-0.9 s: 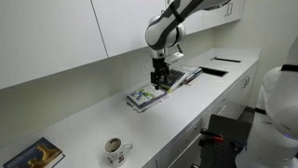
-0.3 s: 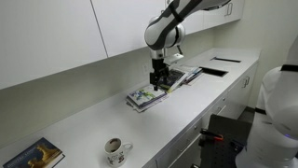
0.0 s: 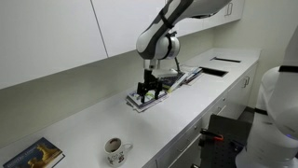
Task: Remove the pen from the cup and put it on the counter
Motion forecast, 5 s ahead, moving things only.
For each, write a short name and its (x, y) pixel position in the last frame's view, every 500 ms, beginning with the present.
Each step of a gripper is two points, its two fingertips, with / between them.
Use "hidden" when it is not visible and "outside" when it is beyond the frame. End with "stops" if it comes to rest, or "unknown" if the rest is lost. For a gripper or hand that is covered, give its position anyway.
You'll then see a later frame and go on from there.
white printed mug: (116, 152) (116, 152) (116, 152) (115, 152) (111, 154) (111, 154) (110, 155) (109, 155) stops
orange and black pen: (114, 154) (114, 154) (114, 154) (113, 154) (109, 156) (109, 156) (108, 156) (107, 156) stops
gripper: (155, 99)/(143, 103) (141, 124)/(125, 127) (127, 137)/(117, 138) (121, 142)/(112, 143) (116, 145)/(108, 146) (111, 146)/(104, 147) (111, 152)/(104, 152) (107, 152)/(107, 152) (104, 152)/(103, 152) (108, 153)/(97, 154) (105, 157)/(99, 158)

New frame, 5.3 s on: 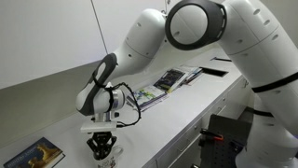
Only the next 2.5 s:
orange and black pen: (104, 158) (106, 147) (108, 135) (119, 129) (139, 129) (146, 132)
gripper: (104, 159)/(101, 159) (102, 155)/(99, 156) (101, 142)/(98, 142) (120, 132)/(118, 132) (144, 130)/(142, 131) (150, 128)/(148, 131)

